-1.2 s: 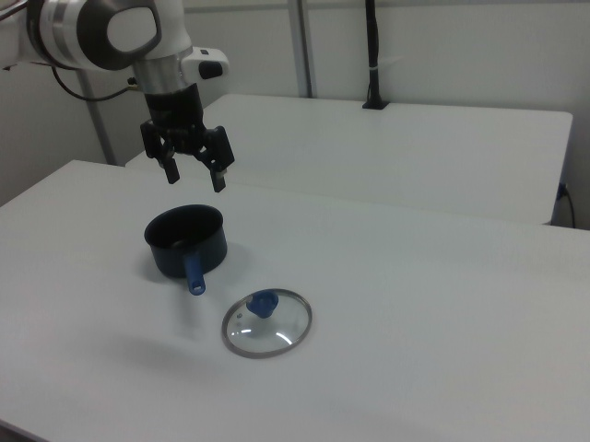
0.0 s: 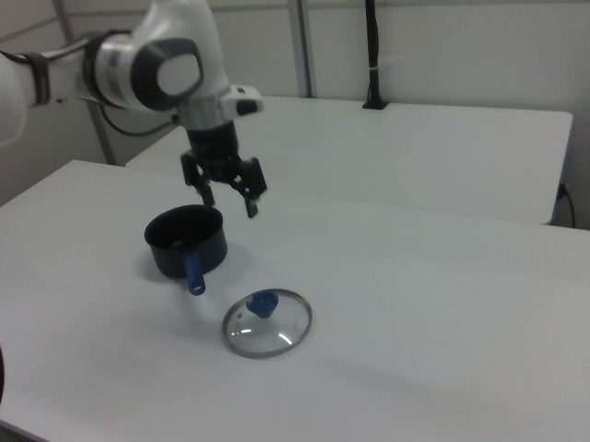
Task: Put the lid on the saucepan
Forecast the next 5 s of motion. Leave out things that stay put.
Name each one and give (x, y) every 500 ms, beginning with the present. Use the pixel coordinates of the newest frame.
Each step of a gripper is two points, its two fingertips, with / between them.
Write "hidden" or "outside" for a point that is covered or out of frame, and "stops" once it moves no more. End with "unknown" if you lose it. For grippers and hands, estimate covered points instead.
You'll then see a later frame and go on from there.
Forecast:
glass lid with blue knob: (266, 321) (266, 321) (266, 321) (267, 322) (267, 322) (271, 297) (275, 264) (249, 245) (214, 230) (191, 222) (186, 221)
gripper: (253, 215)/(213, 208) (286, 263)/(248, 255) (286, 299)/(248, 292) (283, 306)/(249, 299) (279, 308)/(253, 303) (278, 290)/(252, 285) (287, 254)/(260, 248) (246, 219)/(223, 215) (206, 213)/(186, 211) (192, 211)/(174, 208) (189, 211)/(171, 206)

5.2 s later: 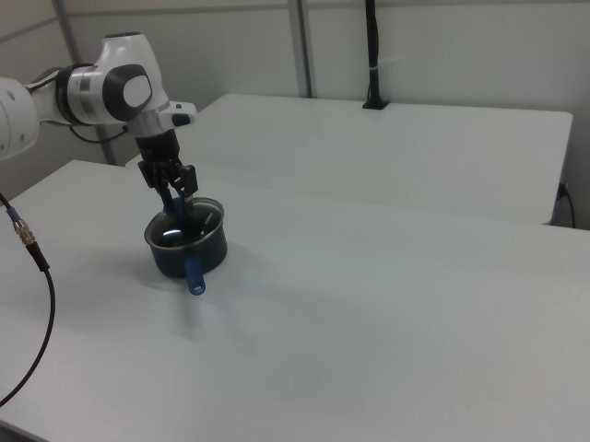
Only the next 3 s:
gripper: (189, 211)/(171, 206) (187, 212)/(170, 208) (189, 211)/(171, 207) (187, 214)/(169, 209) (190, 209)/(173, 202) (191, 192)/(170, 183) (187, 177)/(153, 167)

